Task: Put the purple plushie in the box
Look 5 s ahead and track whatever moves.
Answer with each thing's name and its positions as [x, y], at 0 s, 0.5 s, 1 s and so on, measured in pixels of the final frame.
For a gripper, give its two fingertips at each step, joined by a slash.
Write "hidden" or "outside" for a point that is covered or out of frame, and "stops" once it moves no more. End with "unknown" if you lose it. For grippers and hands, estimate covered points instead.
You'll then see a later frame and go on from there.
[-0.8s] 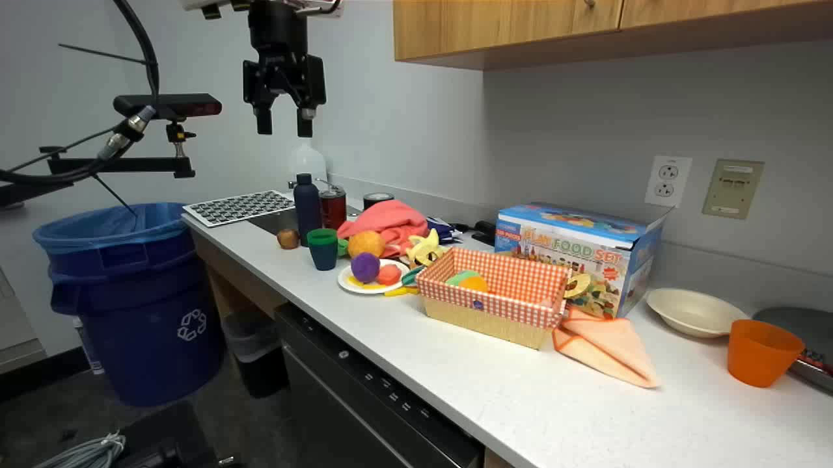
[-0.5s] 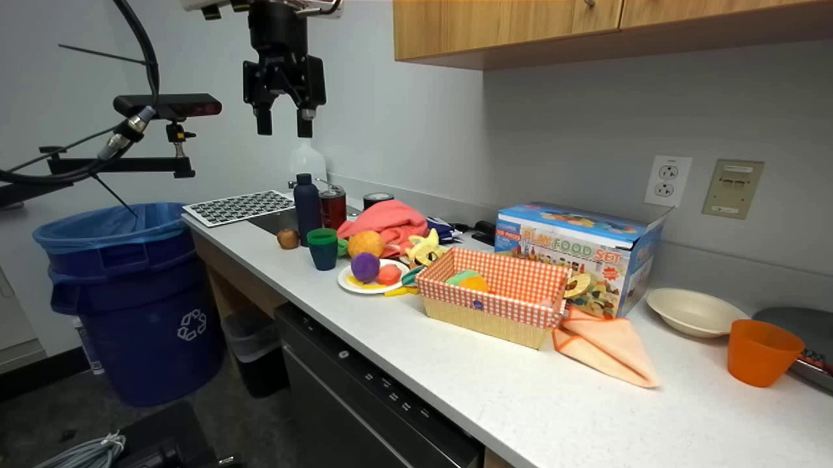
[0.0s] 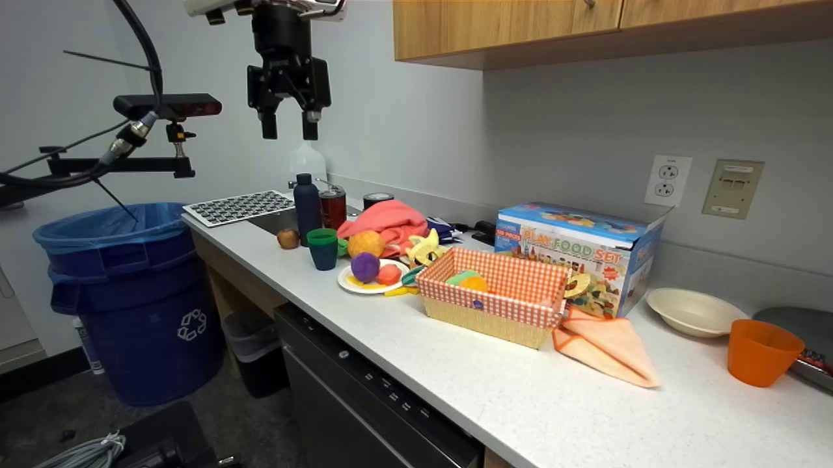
purple plushie: [366, 268] [366, 268] [366, 268] [366, 268] [366, 268] [366, 268] [366, 268] [366, 268] [384, 243] [407, 212] [434, 187]
gripper: [311, 139]/[274, 138] [355, 184]/[318, 184] [379, 215]/[343, 212] [379, 225]/[346, 220] [379, 241]/[348, 235] [377, 258]/[347, 250] [376, 270]/[347, 260] [373, 274]/[356, 267] [370, 252]/[363, 249] [387, 201]/[380, 199] [438, 194]/[430, 192]

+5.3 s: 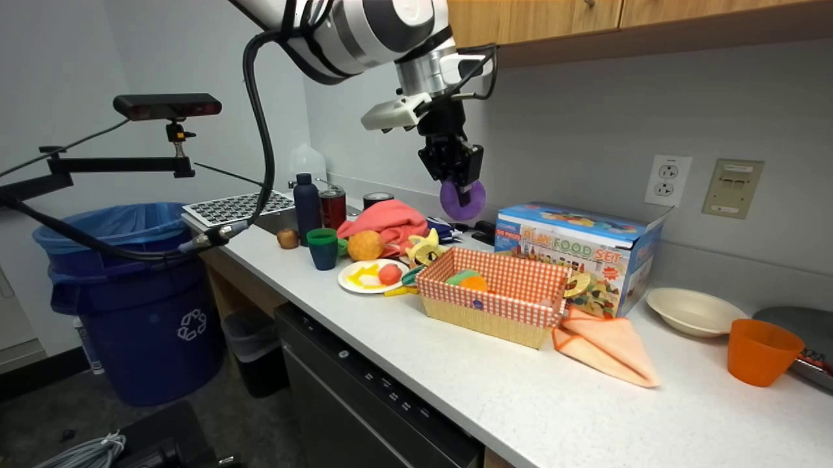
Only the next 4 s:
purple plushie: [462, 198] [473, 236] [479, 286] stops
gripper: [465, 204]/[457, 203] [475, 242]/[468, 239] [479, 295]/[472, 290] [490, 299]/[483, 294] [496, 294]/[473, 279] [488, 260]/[457, 251] [468, 232]/[437, 229] stops

